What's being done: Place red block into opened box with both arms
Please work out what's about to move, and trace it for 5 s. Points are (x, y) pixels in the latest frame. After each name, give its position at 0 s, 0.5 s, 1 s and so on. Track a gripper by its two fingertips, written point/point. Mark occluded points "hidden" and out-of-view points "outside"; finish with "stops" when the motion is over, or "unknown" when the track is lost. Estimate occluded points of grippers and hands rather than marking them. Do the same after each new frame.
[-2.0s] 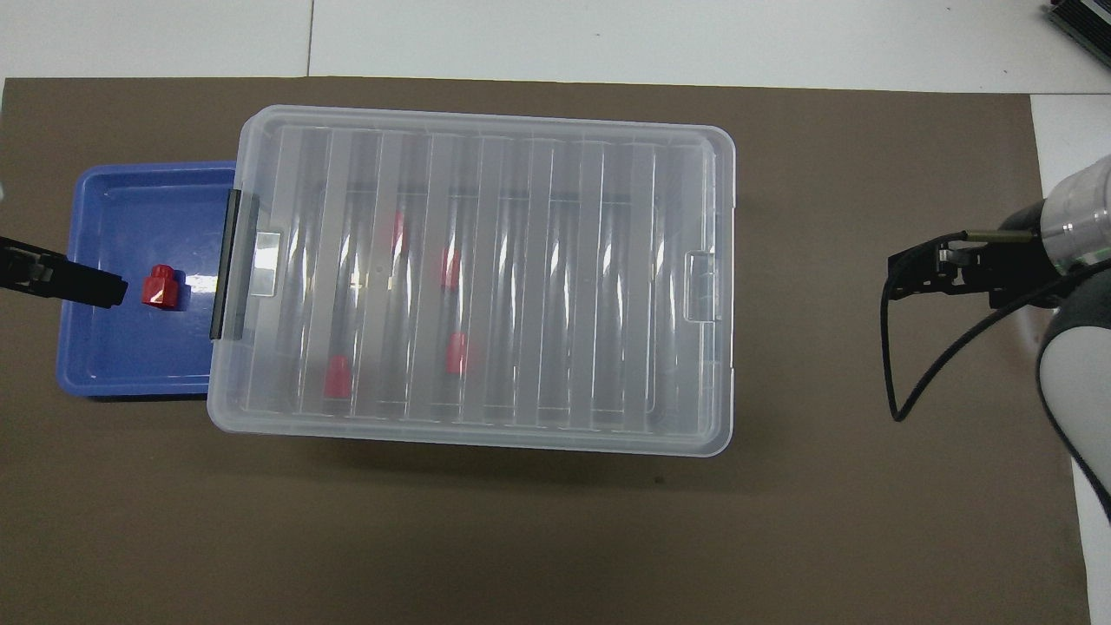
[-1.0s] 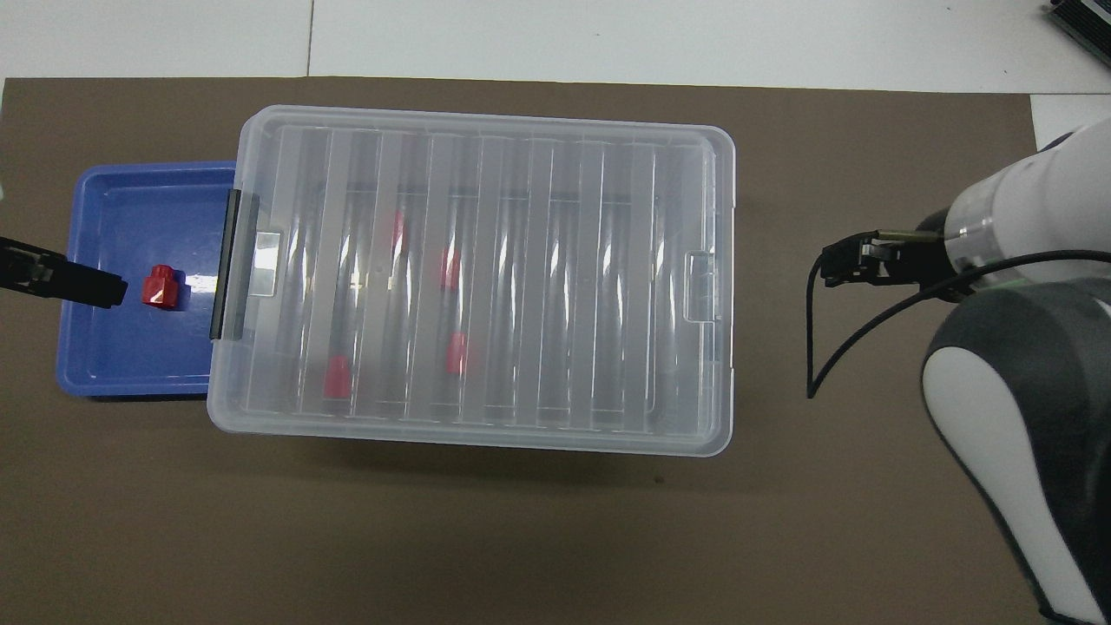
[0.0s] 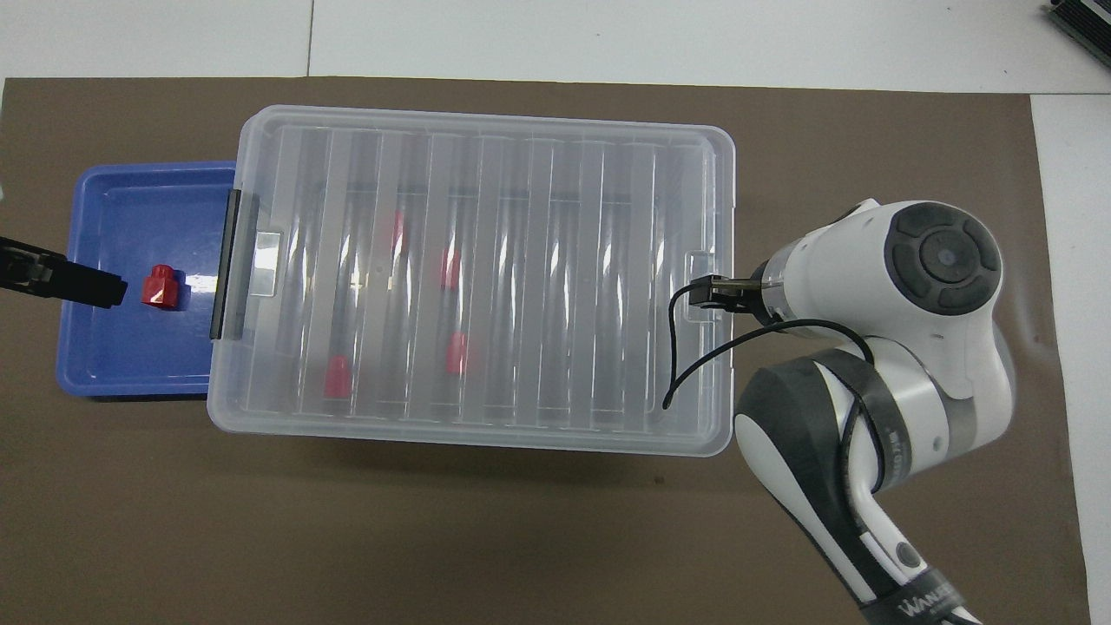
clear ribbed plastic lid: (476, 279) (495, 281) (548, 283) (582, 286) (648, 290) (664, 290) stops
robot's left gripper: (112, 290)/(13, 263) (109, 290)/(10, 264) (94, 289)/outside (15, 282)/outside (52, 288)/outside (123, 300)/(47, 297) (154, 298)/(85, 297) (167, 295)/(101, 294) (175, 291)/(111, 290) (175, 288)/(122, 287) (168, 288)/(142, 288)
robot's right gripper: (780, 305)/(709, 298) (798, 308)/(728, 303) (852, 311)/(782, 308) (904, 308)/(834, 314) (946, 304)/(878, 317) (959, 306)/(891, 319) (971, 286)/(896, 290) (973, 273)/(885, 256) (1021, 284)/(926, 262) (1033, 297)/(937, 280) (1035, 298)/(939, 281)

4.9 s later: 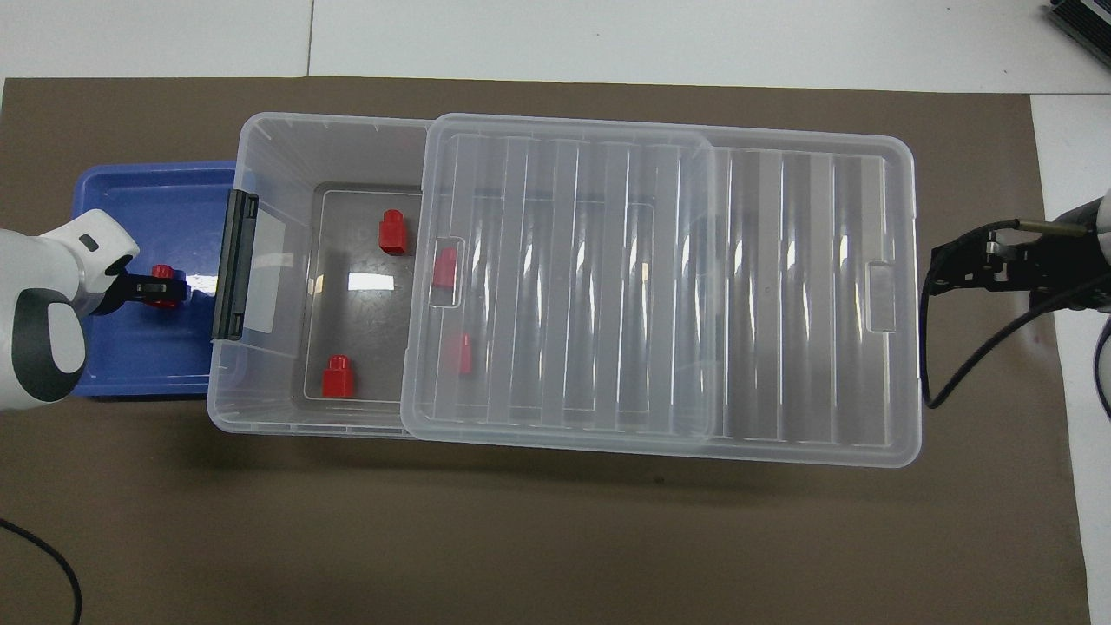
red block: (161, 288) (155, 288) (126, 280) (141, 274) (278, 272) (358, 277) (367, 288) (375, 292) stops
robot's left gripper: (173, 288)/(133, 287) (166, 291)/(143, 290) (129, 281)/(103, 282) (228, 259)/(199, 265) (349, 256)/(322, 262) (363, 284)/(339, 288) (376, 286)/(353, 291) (383, 290)/(361, 295) stops
robot's right gripper: (1033, 298)/(937, 281) (1040, 298)/(944, 281) (1040, 299)/(944, 281) (1043, 299)/(947, 281) (1047, 300)/(951, 281) (1046, 296)/(953, 277) (1021, 291)/(997, 285) (986, 286)/(985, 286) (962, 288)/(961, 288) (955, 292)/(954, 292) (948, 295)/(947, 295)

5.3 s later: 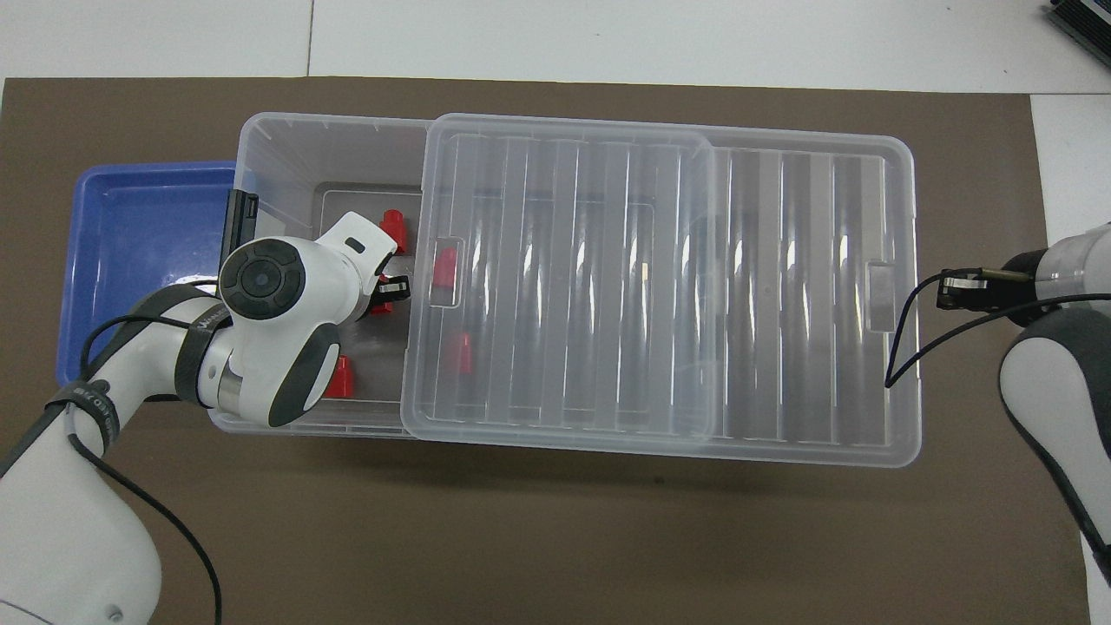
clear ribbed plastic lid: (667, 290) (666, 290) (636, 289) (555, 284) (510, 282) (482, 279) stops
robot's left gripper: (387, 290)/(357, 295) (362, 276)/(328, 282) (252, 261)/(179, 267) (62, 285)/outside (86, 289)/outside (87, 289)/outside (106, 289)/(12, 277) stops
robot's right gripper: (944, 297)/(943, 297) (938, 297)/(937, 297) (892, 296)/(892, 296) (809, 306)/(808, 306) (767, 315)/(766, 315) (745, 321)/(744, 322) (744, 322)/(743, 322) (740, 323)/(740, 323) (806, 323)/(800, 323) (937, 300)/(861, 292) (1001, 284)/(910, 271)

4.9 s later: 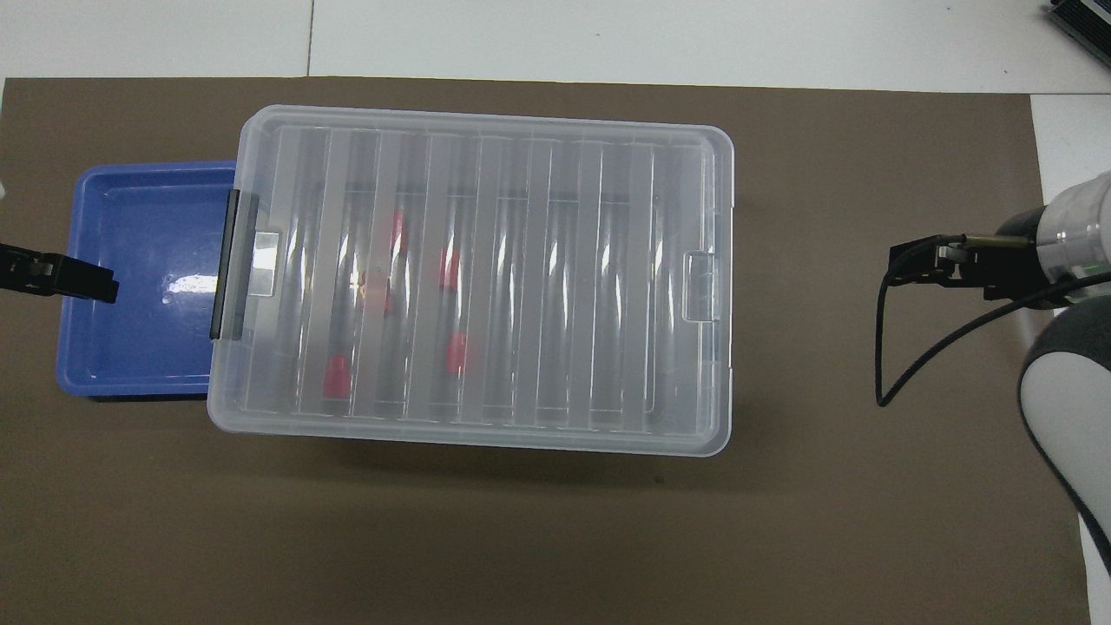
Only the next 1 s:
robot's right gripper: (986, 285)/(897, 272) (1035, 285)/(941, 269) (1050, 290)/(954, 274)

